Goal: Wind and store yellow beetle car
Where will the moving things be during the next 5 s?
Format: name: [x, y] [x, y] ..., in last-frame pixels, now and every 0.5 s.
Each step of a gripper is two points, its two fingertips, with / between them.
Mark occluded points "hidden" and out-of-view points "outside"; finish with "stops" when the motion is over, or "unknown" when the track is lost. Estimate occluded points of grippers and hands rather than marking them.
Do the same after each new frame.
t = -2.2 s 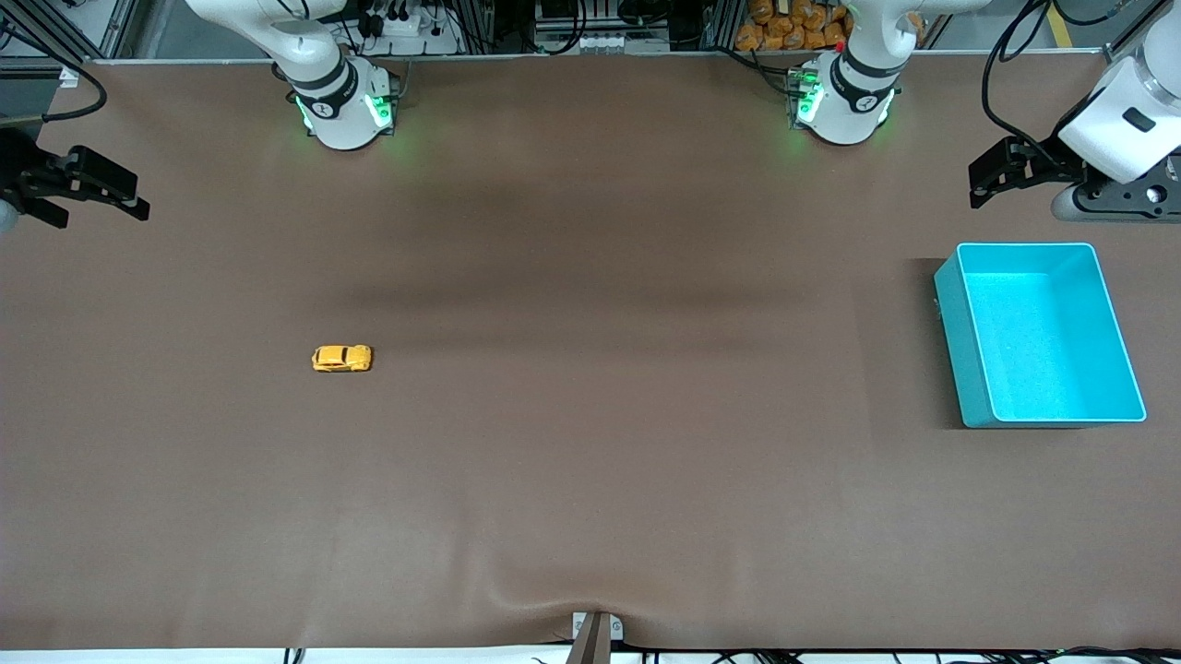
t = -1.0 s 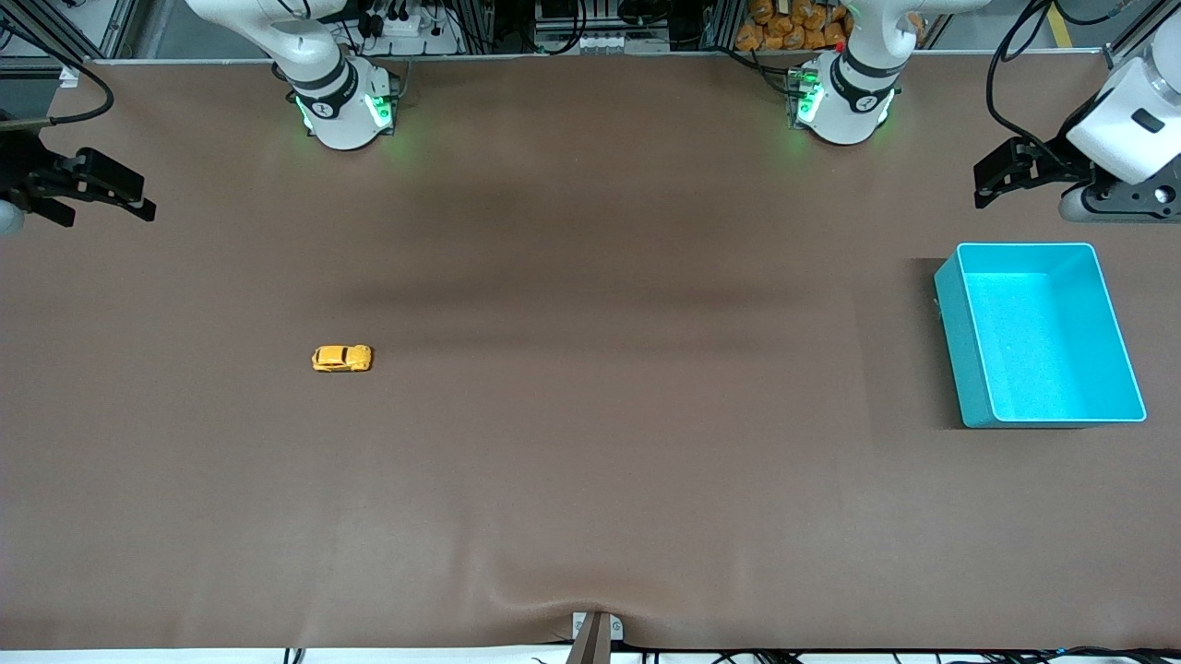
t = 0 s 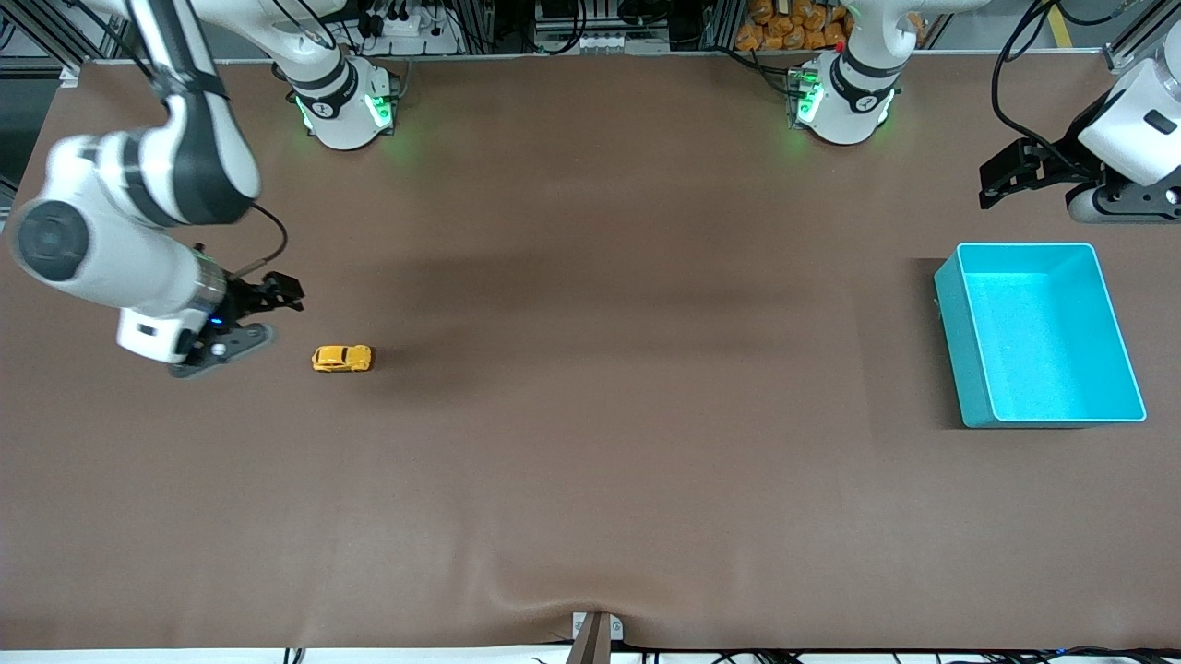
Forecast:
yellow beetle toy car: [341, 358] [341, 358] [341, 358] [341, 358] [341, 358] [341, 358] [341, 360] [340, 360] [333, 360] [320, 360] [303, 360]
robot's right gripper: [244, 332]/[297, 306] [294, 362]/[323, 318] [322, 379]/[335, 335] [331, 375]/[339, 340] [333, 374]/[339, 344] [337, 371]/[341, 347] [337, 370]/[341, 349] [336, 370]/[340, 349] [328, 370]/[332, 349] [316, 370]/[319, 349] [300, 371]/[303, 350]

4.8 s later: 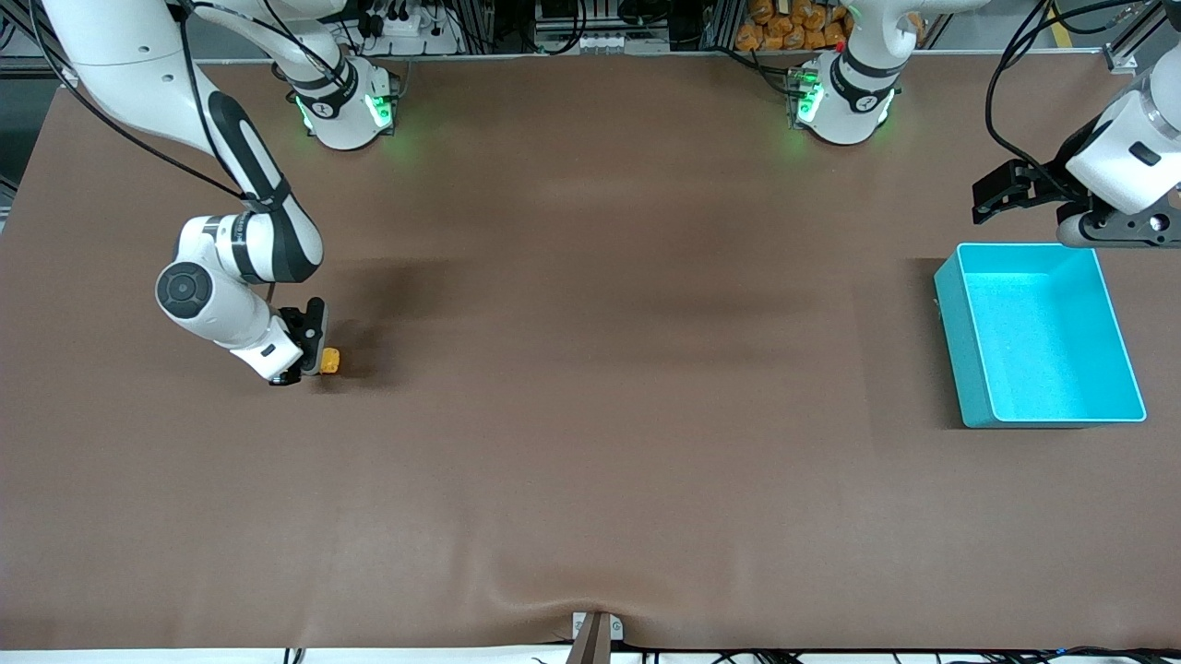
yellow beetle toy car: [310, 360] [294, 361] [282, 361] [268, 362] [251, 363] [233, 363] [219, 363] [256, 364] [427, 358] [706, 329] [904, 308]
robot's left gripper: [979, 216]/[1056, 218] [978, 217]/[1055, 218] [981, 218]/[1058, 219] [984, 218]/[1061, 219] [987, 219]/[1064, 219] [993, 222]/[1071, 222] [1006, 223]/[1085, 222] [1009, 224]/[1089, 223] [1011, 226]/[1091, 225] [1009, 228]/[1088, 227] [1005, 234]/[1083, 233]
robot's right gripper: [306, 371]/[309, 350] [288, 372]/[292, 351] [280, 372]/[284, 351] [263, 373]/[266, 352] [248, 374]/[252, 353] [227, 375]/[231, 354] [211, 375]/[216, 354] [205, 384]/[212, 352] [172, 403]/[180, 355] stops

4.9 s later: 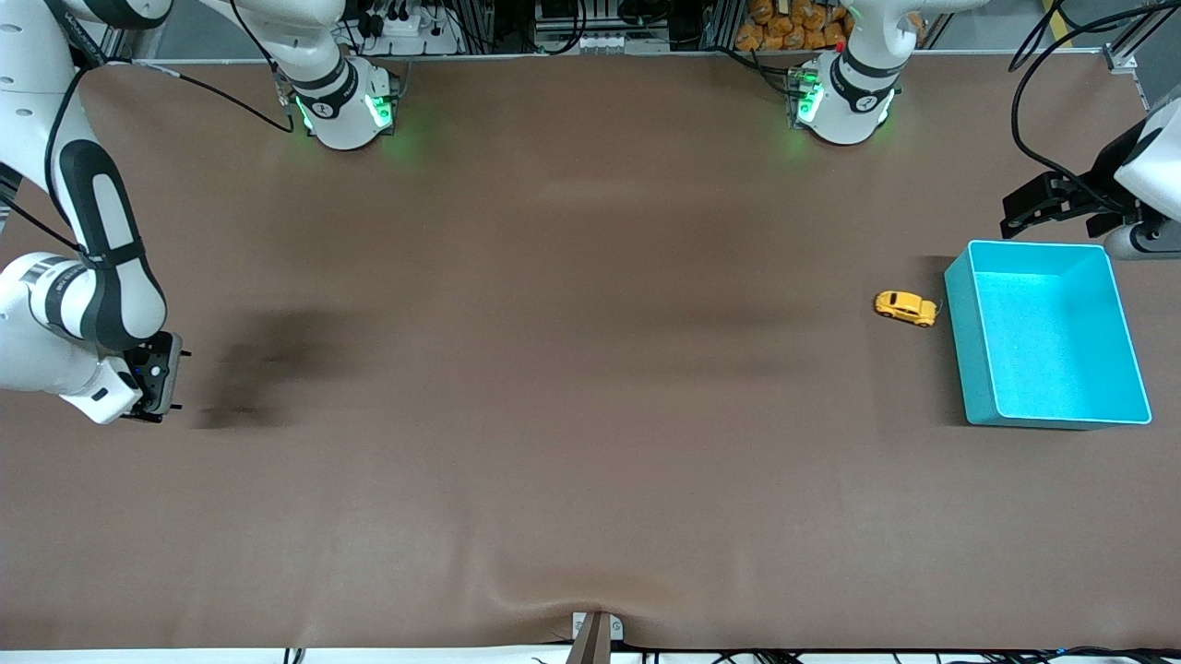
robot's left gripper: [1007, 231]/[1086, 230] [988, 269]/[1060, 262] [943, 322]/[996, 297] [917, 334]/[955, 303] [903, 328]/[931, 290] [901, 335]/[920, 294] [898, 339]/[913, 296] [897, 337]/[911, 294] [895, 332]/[908, 290] [896, 324]/[906, 296] [899, 322]/[906, 301]
robot's right gripper: [176, 406]/[185, 357] [167, 414]/[182, 364] [155, 433]/[190, 382] [140, 420]/[194, 373] [103, 356]/[166, 311] [80, 309]/[149, 279] [77, 249]/[150, 229] [63, 214]/[138, 199] [58, 192]/[135, 182] stops

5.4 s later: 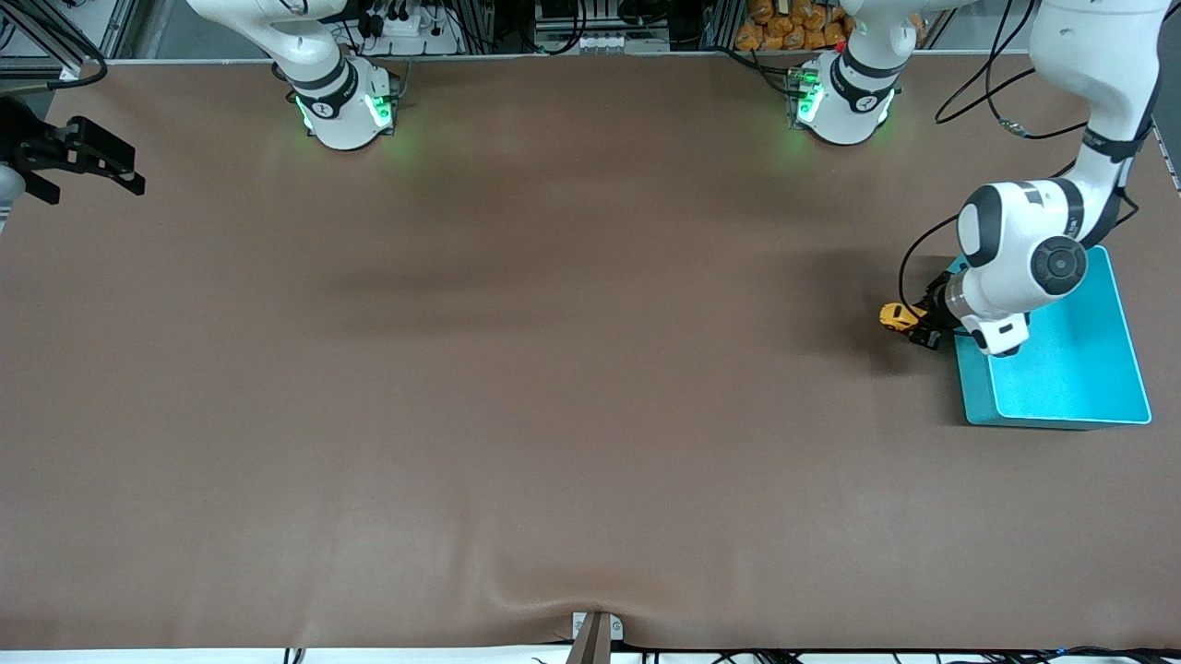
yellow beetle toy car: [910, 321] [970, 315] [1030, 309] [1058, 312] [1041, 326] [1024, 339] stops
robot's left gripper: [908, 332]/[915, 310] [950, 328]/[959, 305] [1029, 314]/[1049, 297] [1045, 326]/[1071, 315] [1025, 338]/[1049, 330] [1012, 344]/[1035, 337] [1011, 354]/[1057, 340] [1065, 349]/[1121, 329] [1098, 337]/[1166, 316] [1042, 276]/[1118, 265] [984, 254]/[1063, 251]

